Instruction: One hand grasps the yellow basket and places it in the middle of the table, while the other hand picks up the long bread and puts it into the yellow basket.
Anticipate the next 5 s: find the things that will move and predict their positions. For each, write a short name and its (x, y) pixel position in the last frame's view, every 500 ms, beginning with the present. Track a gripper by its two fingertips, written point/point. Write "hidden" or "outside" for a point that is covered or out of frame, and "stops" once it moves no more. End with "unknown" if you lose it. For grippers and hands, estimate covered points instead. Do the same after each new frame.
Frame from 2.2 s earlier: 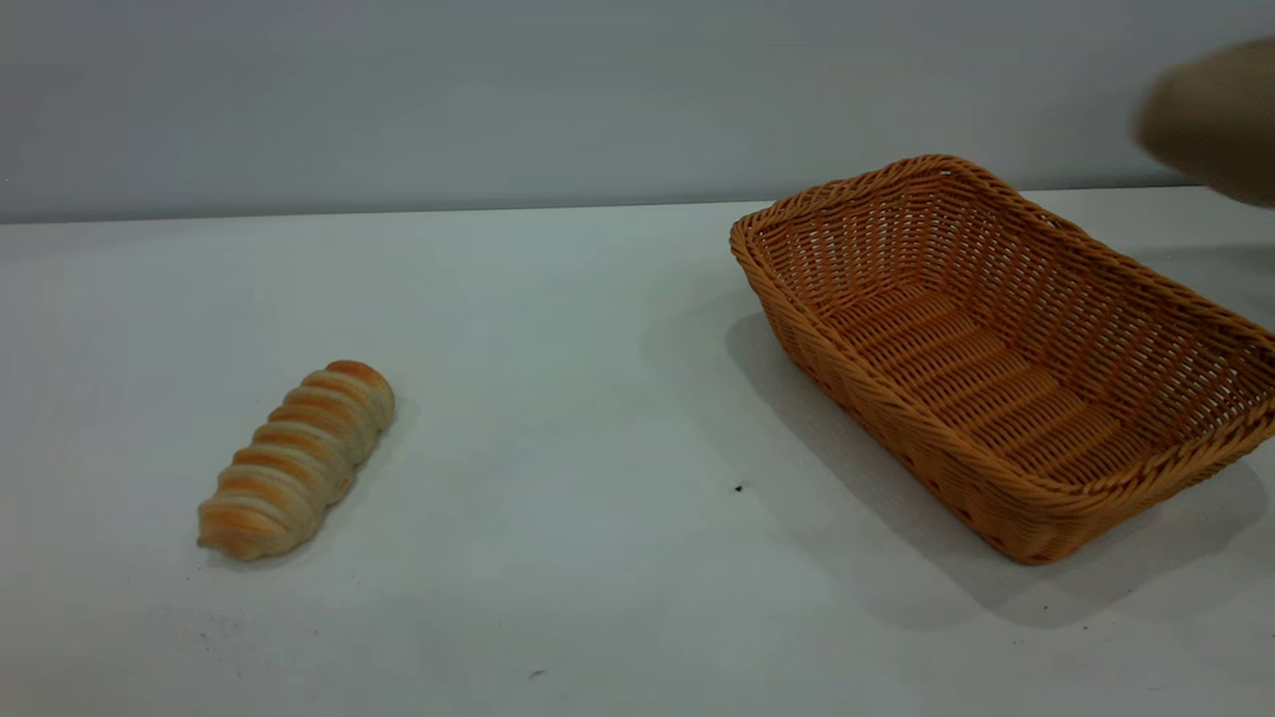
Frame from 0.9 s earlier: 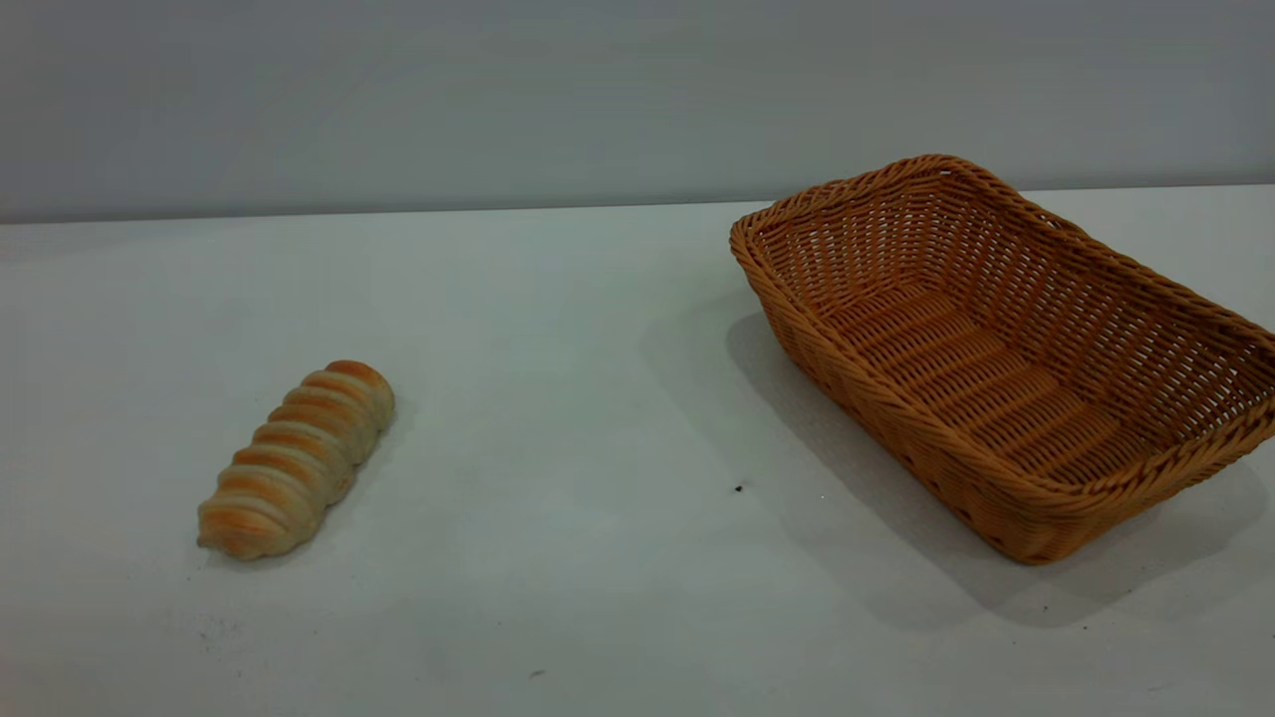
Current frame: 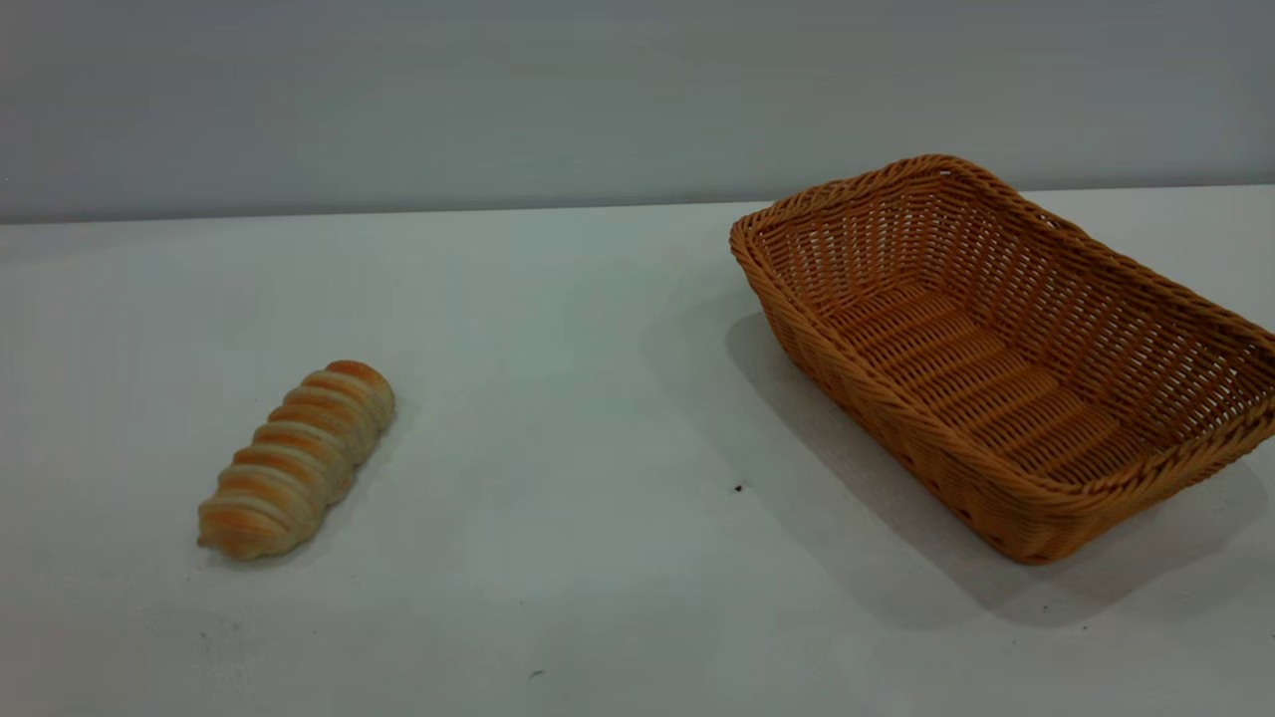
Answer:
yellow-brown wicker basket: (1006, 358) (1006, 358) (1006, 358) (1006, 358) (1006, 358) (1006, 358) (998, 356) (944, 340) (891, 323) (814, 343) (699, 414)
robot's right gripper: outside outside outside outside (1249, 370)/outside (1210, 410)/outside (1162, 419)/(1236, 479) (1128, 467)/(1157, 495) (1107, 467)/(1118, 476) (1067, 389)/(1078, 396) (923, 415)/(934, 419)

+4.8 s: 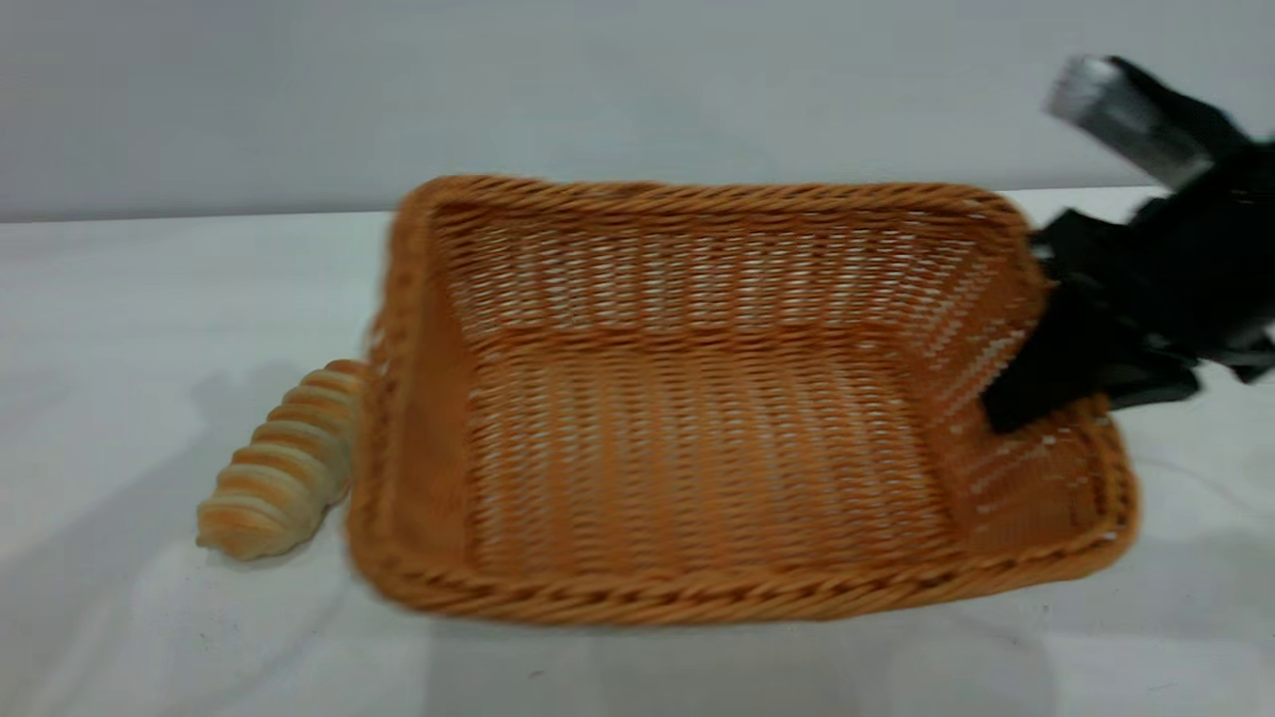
yellow-brown wicker basket: (733, 400) (631, 442) (642, 468) stops
robot's left gripper: outside outside outside outside outside outside outside outside (240, 248)/(265, 258) (251, 333)/(276, 342) (255, 392)/(287, 406)
robot's right gripper: (998, 413)/(1008, 417) (879, 459)/(891, 464) (887, 487)/(899, 492) (863, 469)/(918, 490) (874, 398)/(953, 429) (1078, 175)/(1156, 194) outside outside outside outside outside

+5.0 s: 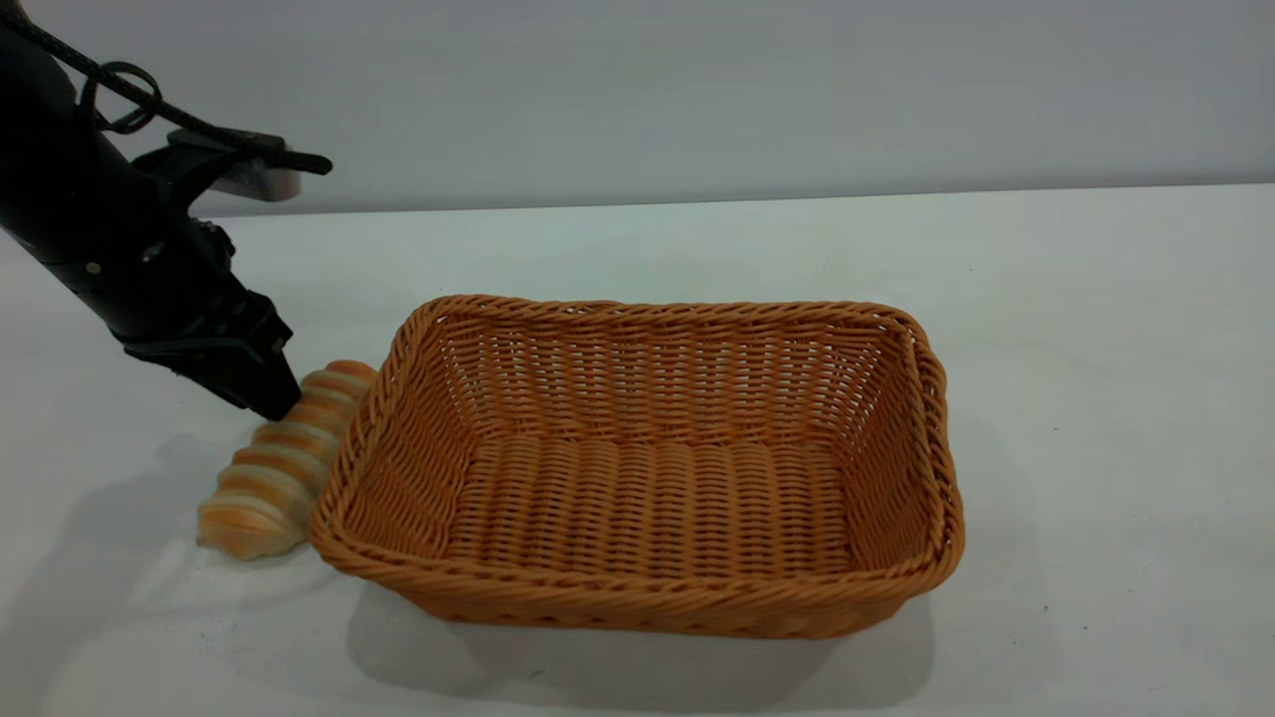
long ridged bread: (297, 460) (297, 460) (292, 455) (288, 450) (279, 312) (437, 207) (584, 302) (558, 412) (574, 469) (590, 485) (584, 488)
robot's left gripper: (255, 392)/(286, 404) (251, 425)/(286, 440) (252, 463)/(279, 474) (264, 463)/(266, 464) (238, 303)/(239, 304) (391, 186)/(392, 186) (586, 305)/(586, 305) (565, 338)/(586, 351) (555, 287)/(589, 306) outside outside

